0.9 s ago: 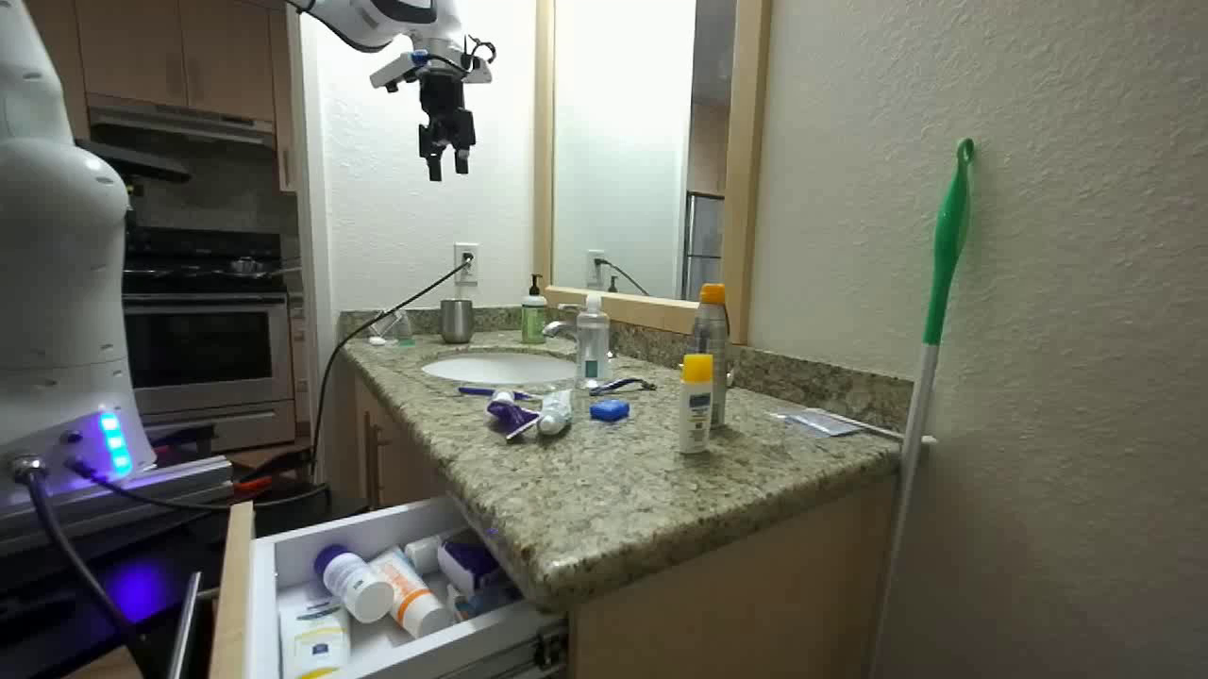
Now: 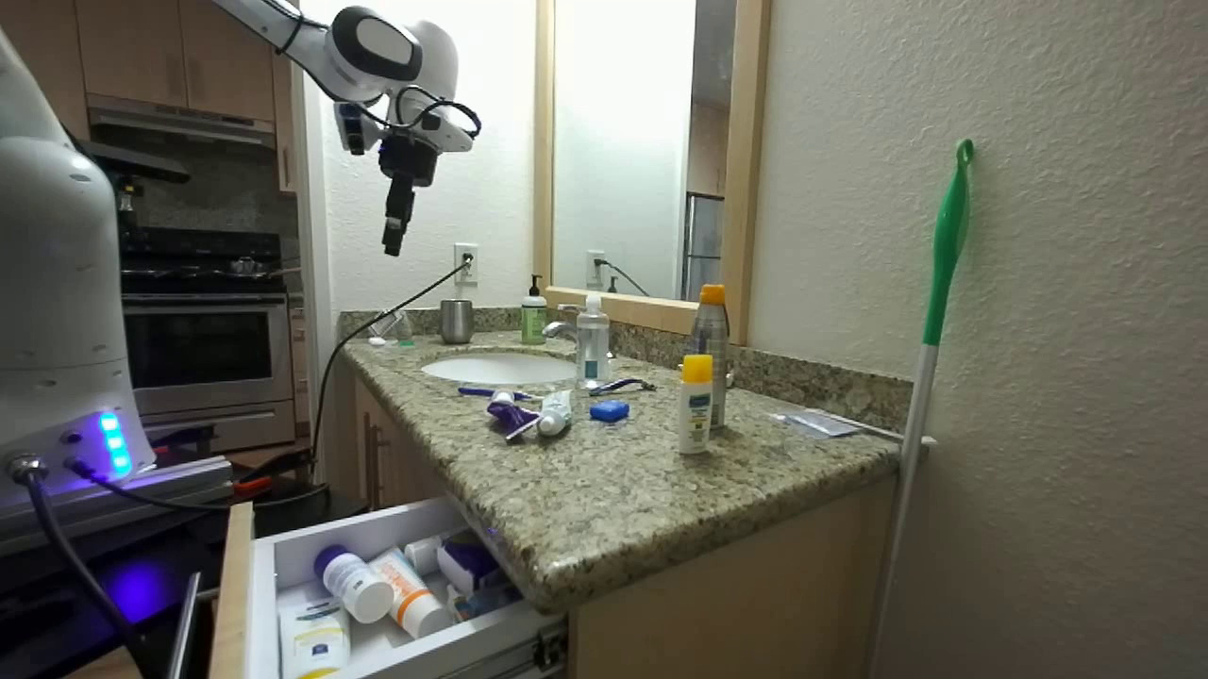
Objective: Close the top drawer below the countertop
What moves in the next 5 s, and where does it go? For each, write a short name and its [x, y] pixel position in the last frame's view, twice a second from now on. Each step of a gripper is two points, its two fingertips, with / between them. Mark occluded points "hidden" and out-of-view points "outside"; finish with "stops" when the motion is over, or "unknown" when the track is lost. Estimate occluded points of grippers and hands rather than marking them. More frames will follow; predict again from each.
wooden drawer with white interior: [370, 596] [370, 596] [370, 596] [370, 596] [370, 596] [370, 596] [370, 596] [375, 595] [387, 594] [441, 589] [473, 583]
gripper: [393, 246]/[392, 255] [373, 239]/[384, 253] [358, 269]/[387, 279] [224, 340]/[304, 346] [151, 428]/[259, 449] [139, 437]/[249, 464] [89, 467]/[222, 496] outside/[144, 541] [71, 549]/[191, 591] [216, 587]/[328, 591] [336, 569]/[423, 557]

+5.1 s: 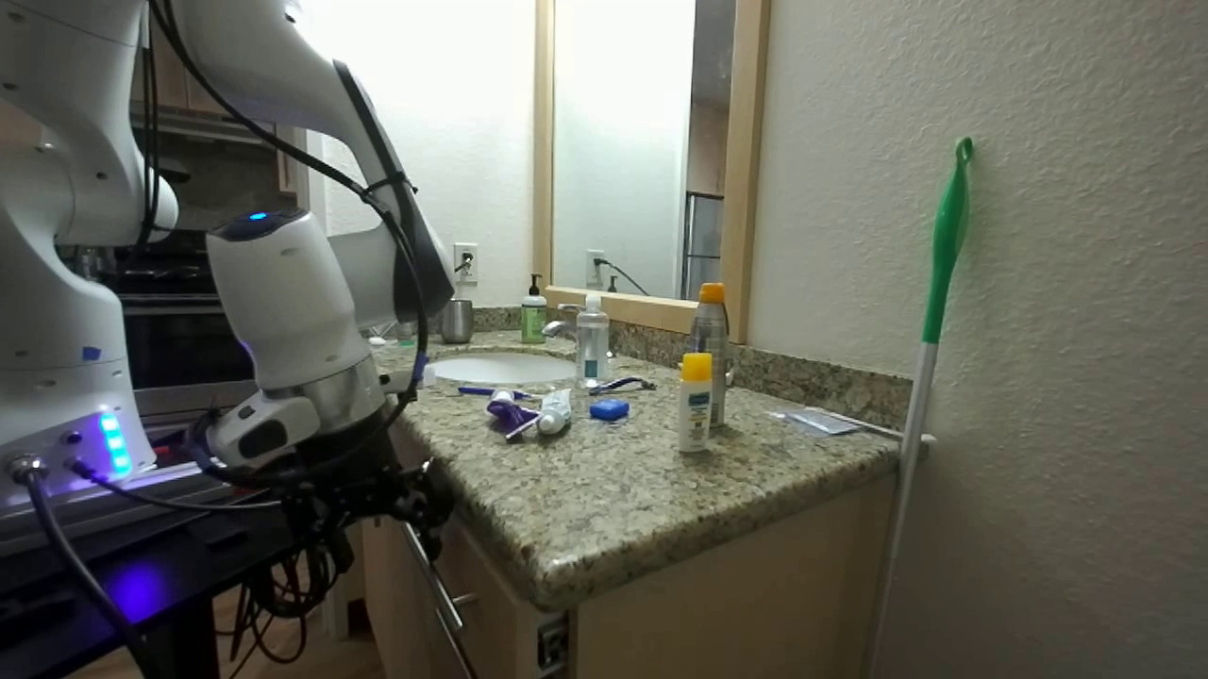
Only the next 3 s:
wooden drawer with white interior: [481, 581] [465, 585] [454, 588] [468, 583] [468, 583] [470, 582] [481, 580]
gripper: [342, 568]/[425, 556] [295, 583]/[391, 563] [268, 588]/[370, 558] [296, 583]/[389, 548] [160, 614]/[287, 574] [226, 594]/[336, 564] [289, 584]/[382, 561]

